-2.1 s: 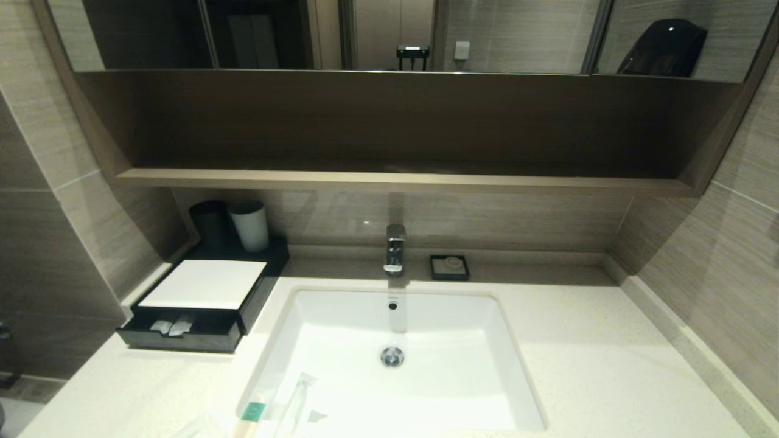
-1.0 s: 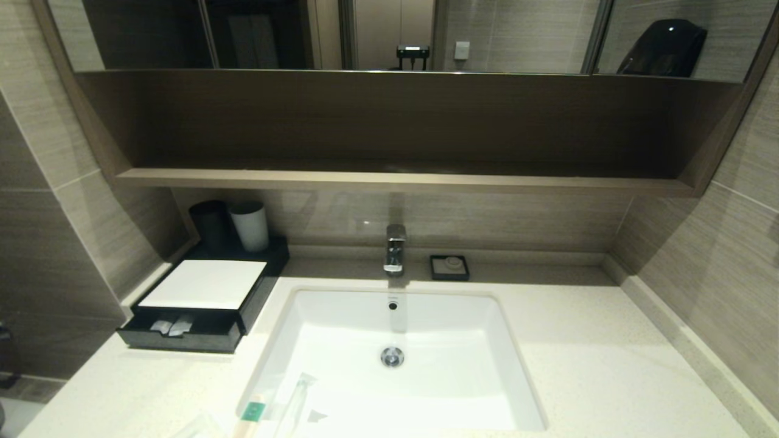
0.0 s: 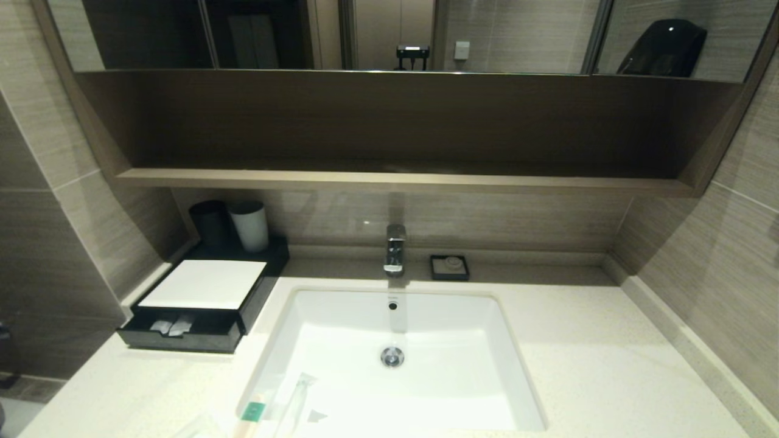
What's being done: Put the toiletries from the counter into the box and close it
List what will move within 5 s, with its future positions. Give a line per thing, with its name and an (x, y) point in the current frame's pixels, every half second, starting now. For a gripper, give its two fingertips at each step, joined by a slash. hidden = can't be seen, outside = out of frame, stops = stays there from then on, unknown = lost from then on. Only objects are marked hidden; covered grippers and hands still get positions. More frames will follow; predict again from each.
robot's left gripper: outside outside outside (92, 344)/(95, 344) (158, 373)/(159, 373) (173, 402)/(175, 402) (179, 423)/(181, 423) (186, 417)/(188, 417) (177, 393)/(178, 392) (152, 367)/(154, 367) (152, 357)/(154, 357)

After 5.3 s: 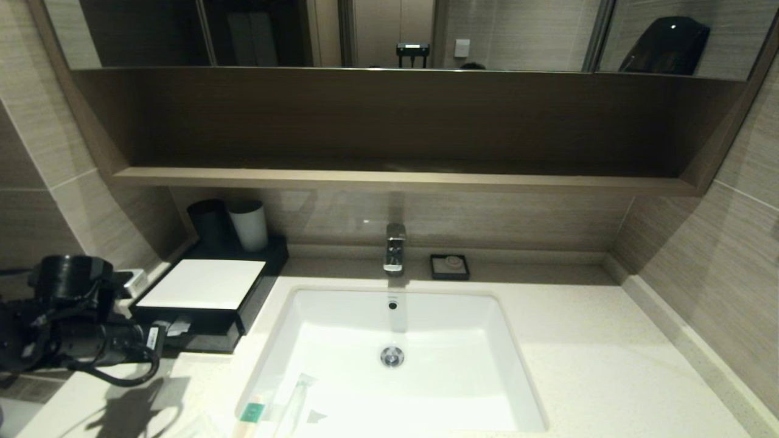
robot's left gripper: (156, 347)/(158, 347) (161, 341)/(163, 341) (163, 338)/(164, 338) (166, 338)/(168, 338) (169, 334)/(171, 334) (171, 332)/(173, 331) (174, 330)/(175, 330) (176, 329)/(177, 329) (176, 332)/(178, 332) (178, 335)/(180, 335) (177, 340)/(179, 340)

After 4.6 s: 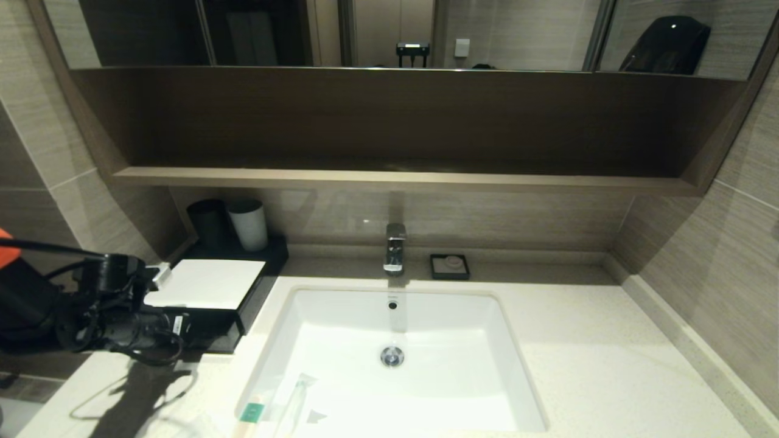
black box drawer: (201, 305) (199, 309) (195, 314) (191, 321) (188, 326) (185, 330) (184, 333) (182, 336) (179, 341) (177, 345) (175, 348)
robot's left gripper: (178, 336)/(180, 336) (177, 341)/(178, 341) (176, 347)/(177, 347) (172, 354)/(174, 354) (169, 364)/(170, 364) (167, 369)/(169, 369) (166, 373)/(167, 373) (163, 377)/(165, 377) (160, 385)/(161, 385) (157, 391)/(158, 391) (155, 394)/(157, 394)

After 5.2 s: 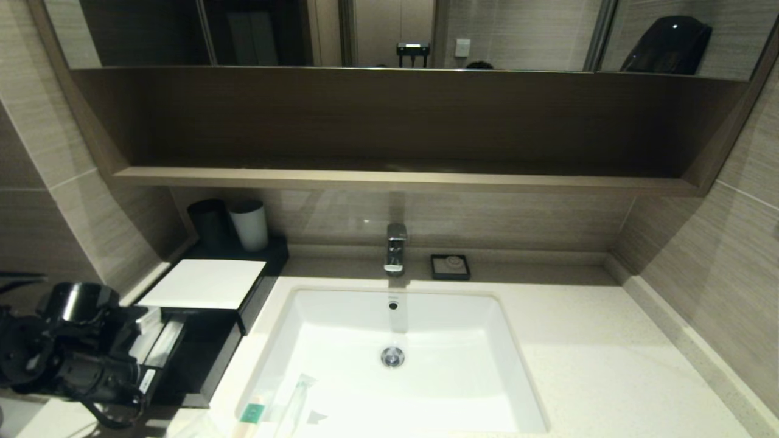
robot's left gripper: (155, 395)/(156, 395) (151, 376)/(153, 376) (138, 347)/(140, 347) (124, 360)/(126, 360) (145, 402)/(147, 402) outside outside outside outside outside outside

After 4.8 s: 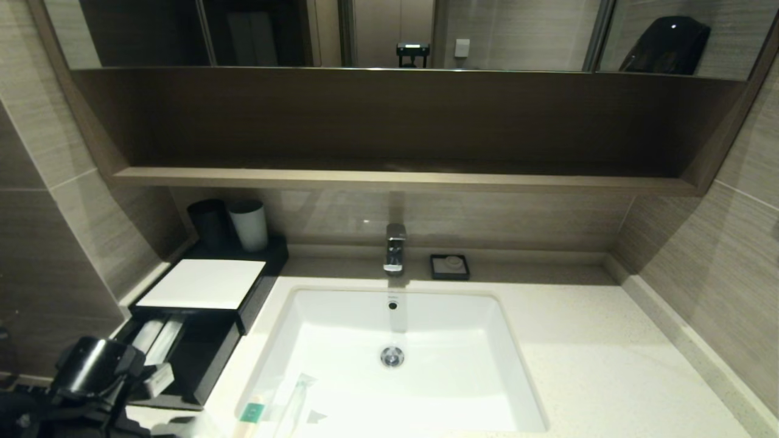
small translucent toiletry packet: (195, 432) (195, 432) (195, 432) (195, 432) (192, 431) (182, 428) (161, 423) (142, 394) (137, 344) (148, 326) (159, 324)
robot's left gripper: outside outside outside outside outside outside outside (141, 426)/(144, 426) (138, 367)/(142, 366) (154, 347)/(158, 347) (164, 343)/(167, 343)

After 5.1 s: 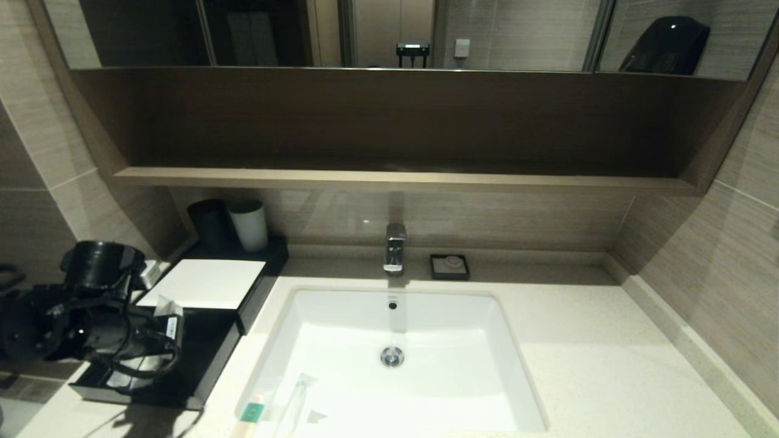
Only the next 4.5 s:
small translucent toiletry packet: (161, 325) (167, 329) (172, 333) (175, 340) (178, 343) (183, 344) (190, 348) stops
robot's left gripper: (165, 343)/(168, 343) (171, 347)/(174, 347) (176, 355)/(179, 355) (179, 368)/(182, 368) (182, 369)/(185, 369) (185, 369)/(188, 369) (183, 366)/(194, 365) (164, 354)/(208, 350) (143, 328)/(201, 320) (178, 331)/(179, 331)

